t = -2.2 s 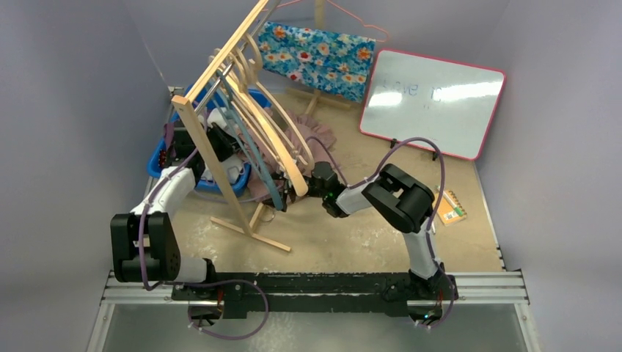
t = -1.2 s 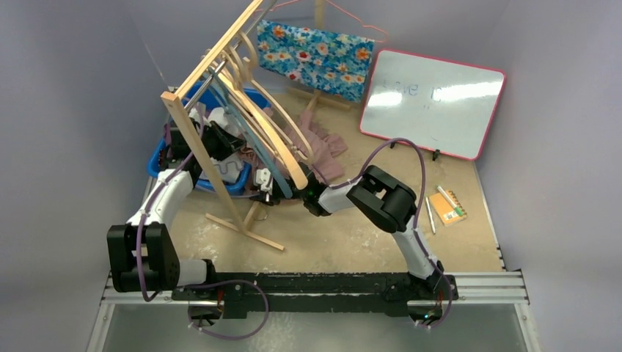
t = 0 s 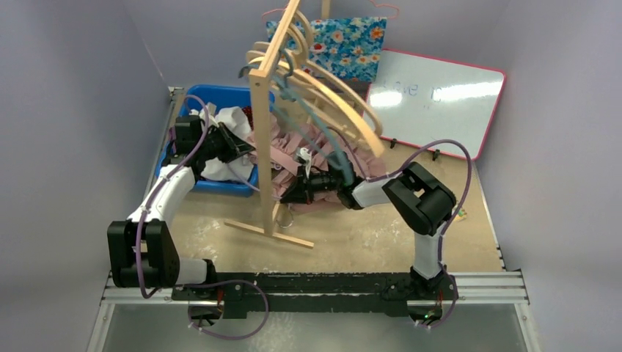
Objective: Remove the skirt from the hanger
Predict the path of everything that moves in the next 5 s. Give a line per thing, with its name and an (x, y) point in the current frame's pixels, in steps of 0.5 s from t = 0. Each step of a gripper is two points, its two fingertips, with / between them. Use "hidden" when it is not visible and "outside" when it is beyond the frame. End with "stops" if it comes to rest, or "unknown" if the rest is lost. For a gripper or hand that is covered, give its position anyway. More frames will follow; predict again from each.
pink pleated skirt: (317, 163) (309, 168) (302, 172) (298, 169) (309, 171) (311, 175) (313, 177) (316, 183) (322, 197) (326, 197) (328, 194)
lilac plastic hanger: (271, 181) (260, 184) (250, 187) (248, 186) (254, 183) (268, 187) (277, 183) (283, 178) (294, 169) (310, 146) (307, 131)
blue floral skirt: (327, 49) (315, 58) (306, 67) (318, 63) (307, 69) (317, 67) (314, 69) (312, 69) (315, 67) stops
pink wire hanger: (329, 6) (319, 13) (311, 19) (321, 17) (314, 24) (321, 25) (320, 26) (319, 27) (319, 26) stops
wooden clothes rack: (287, 105) (265, 112) (248, 119) stops
robot's left gripper: (252, 147)/(252, 146) (247, 148)/(248, 148) (247, 149)/(248, 149) (246, 149)/(247, 148) (236, 139)/(237, 138) (242, 144)/(243, 143) (252, 150)/(252, 149) (253, 153)/(253, 152) (240, 153)/(253, 140) (237, 159)/(253, 147) (257, 172)/(272, 162)
robot's right gripper: (280, 199)/(280, 198) (267, 203)/(269, 196) (248, 212)/(251, 195) (236, 203)/(237, 197) (245, 196)/(245, 196) (265, 206)/(265, 206) (272, 208)/(272, 208) (281, 190)/(281, 190) (289, 171)/(289, 171) (301, 139)/(301, 139) (297, 109)/(297, 109)

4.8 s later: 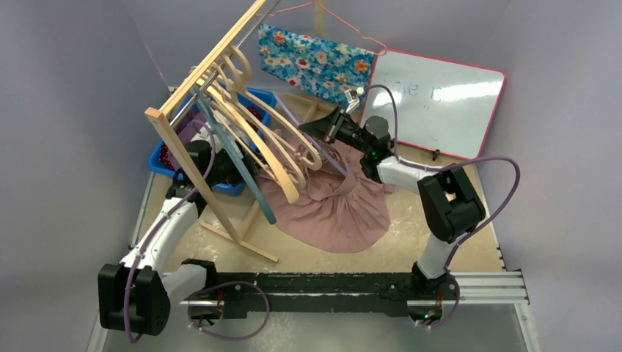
lilac plastic hanger: (309, 139) (305, 121) (304, 150) (299, 164) (296, 164) (293, 162) (291, 161) (288, 157) (290, 148) (297, 128) (295, 109)
robot's left gripper: (256, 171)/(271, 161) (253, 172)/(269, 164) (257, 159)/(270, 147) (259, 146)/(262, 139) (258, 144)/(259, 143) (244, 146)/(244, 144) (246, 144)/(246, 143) (246, 144)/(246, 142) (238, 145)/(241, 126) (231, 158)/(241, 142) (233, 170)/(244, 154)
robot's right gripper: (299, 127)/(299, 127) (293, 109)/(293, 109) (287, 142)/(287, 142) (273, 160)/(274, 160) (280, 163)/(284, 154) (323, 188)/(334, 171) (327, 175)/(342, 156) (325, 170)/(330, 162) (326, 169)/(327, 168) (341, 162)/(342, 162) (341, 139)/(342, 138)

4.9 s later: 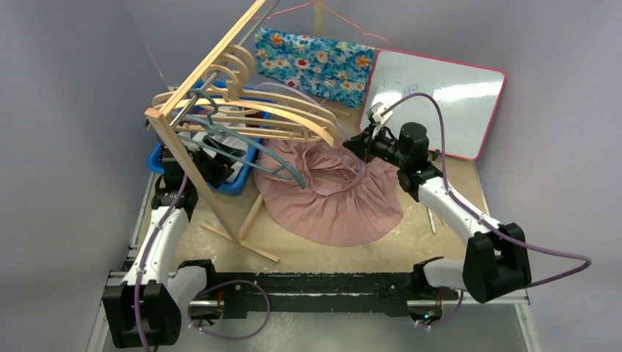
pink pleated skirt: (328, 191) (328, 191) (328, 191) (328, 191) (328, 191) (329, 191) (330, 191) (330, 194) (330, 197) (321, 205) (306, 215)
lilac plastic hanger: (299, 117) (278, 74) (260, 48) (246, 44) (244, 47) (265, 58) (277, 65) (277, 64) (278, 63) (280, 64) (283, 66)
robot's left gripper: (233, 168)/(244, 152) (232, 178)/(243, 162) (231, 180)/(243, 164) (234, 180)/(245, 164) (241, 178)/(250, 162) (247, 180)/(258, 165) (255, 181)/(267, 167) (254, 181)/(266, 167) (255, 182)/(267, 168) (263, 181)/(274, 167) (277, 176)/(282, 169)
robot's right gripper: (344, 142)/(344, 141) (331, 92)/(331, 91) (317, 79)/(318, 78) (303, 74)/(304, 73) (293, 78)/(295, 75) (352, 118)/(371, 108) (344, 158)/(361, 154) (298, 184)/(317, 173) (310, 180)/(310, 180) (287, 171)/(287, 171) (271, 193)/(271, 193)

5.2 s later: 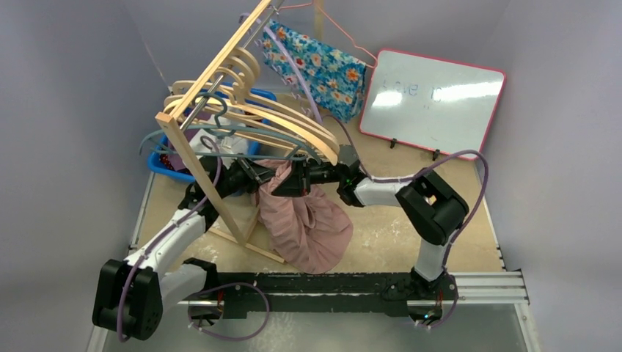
pink pleated skirt: (304, 217) (282, 203) (240, 175) (191, 128) (197, 124) (207, 133) (215, 140) (212, 139) (211, 139) (214, 139) (219, 139)
lilac plastic hanger: (287, 67) (296, 73) (285, 65) (303, 72) (297, 71) (293, 68) (295, 67) (298, 69) (294, 68) (295, 71) (289, 68)
robot's left gripper: (279, 172)/(279, 172) (242, 154)/(242, 153) (192, 109)/(191, 109) (137, 55)/(136, 54) (158, 31)/(157, 30) (199, 121)/(199, 120) (208, 136)/(210, 132) (209, 136)/(216, 124) (187, 138)/(202, 123) (192, 155)/(207, 140) (206, 166)/(220, 152)
robot's right gripper: (271, 193)/(271, 192) (309, 168)/(315, 162) (317, 168)/(326, 160) (321, 166)/(333, 156) (322, 167)/(335, 157) (330, 162)/(347, 153) (364, 103)/(388, 96) (358, 41)/(384, 26) (342, 41)/(357, 29) (326, 31)/(326, 30) (318, 26)/(324, 21)

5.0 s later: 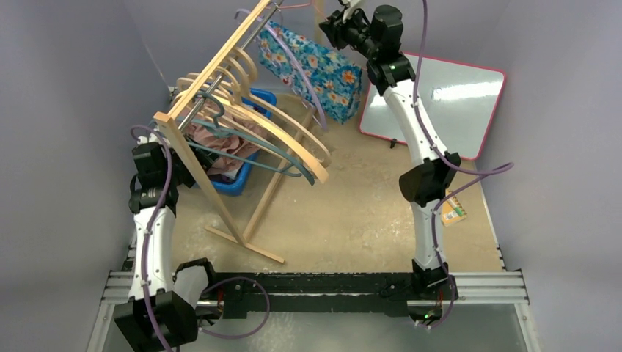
pink pleated skirt: (220, 139) (220, 139) (220, 139) (220, 139) (220, 139) (220, 139) (220, 139) (220, 141) (209, 142) (206, 140) (204, 139)
lilac plastic hanger: (288, 67) (289, 71) (281, 61) (281, 68) (282, 74) (298, 74) (297, 77) (300, 78) (302, 74) stops
blue floral skirt: (310, 71) (297, 66) (287, 64) (276, 65) (265, 67) (286, 70) (289, 65) (303, 84) (310, 91) (311, 95) (311, 99)
pink wire hanger: (315, 27) (307, 27) (297, 24) (287, 23) (277, 22) (300, 31) (309, 29) (323, 40) (325, 45) (326, 49) (327, 53)
robot's left gripper: (207, 167)/(220, 153) (212, 172)/(225, 158) (217, 166)/(227, 151) (222, 160)/(228, 144) (223, 157)/(228, 141) (224, 158)/(229, 142) (226, 153)/(228, 137) (233, 137)/(229, 124) (269, 128)/(267, 118) (282, 121)/(283, 111) (291, 116)/(292, 108)
robot's right gripper: (318, 25)/(323, 20) (309, 27)/(312, 24) (302, 29)/(302, 29) (288, 37)/(288, 37) (293, 35)/(293, 35) (306, 41)/(306, 41) (319, 32)/(319, 32) (333, 56)/(333, 56) (334, 63)/(334, 63) (338, 62)/(338, 62) (335, 66)/(334, 66)

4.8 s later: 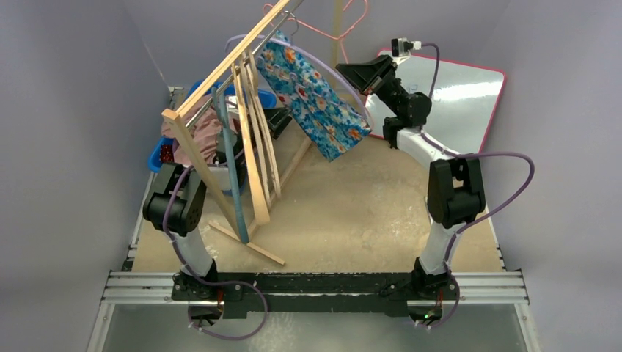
blue floral skirt: (311, 98) (311, 101) (310, 105) (298, 120) (250, 137) (195, 140) (179, 102) (189, 95) (208, 128) (219, 143) (220, 143)
pink wire hanger: (327, 51) (327, 58) (328, 65) (345, 82) (359, 91) (366, 92) (366, 90) (366, 90) (366, 90) (367, 87) (367, 76)
robot's left gripper: (290, 116)/(291, 108) (292, 113)/(293, 105) (287, 110)/(287, 110) (245, 120)/(245, 119) (180, 120)/(180, 119) (127, 58)/(127, 57) (135, 7)/(135, 6) outside (183, 75)/(183, 74) (231, 130)/(232, 130) (229, 154)/(237, 145)
robot's right gripper: (337, 66)/(337, 65) (334, 66)/(334, 66) (337, 72)/(337, 72) (356, 91)/(356, 91) (371, 91)/(372, 91) (373, 89)/(373, 89) (373, 89)/(373, 89) (373, 89)/(373, 89) (373, 89)/(373, 89) (374, 88)/(374, 88) (376, 78)/(376, 78)

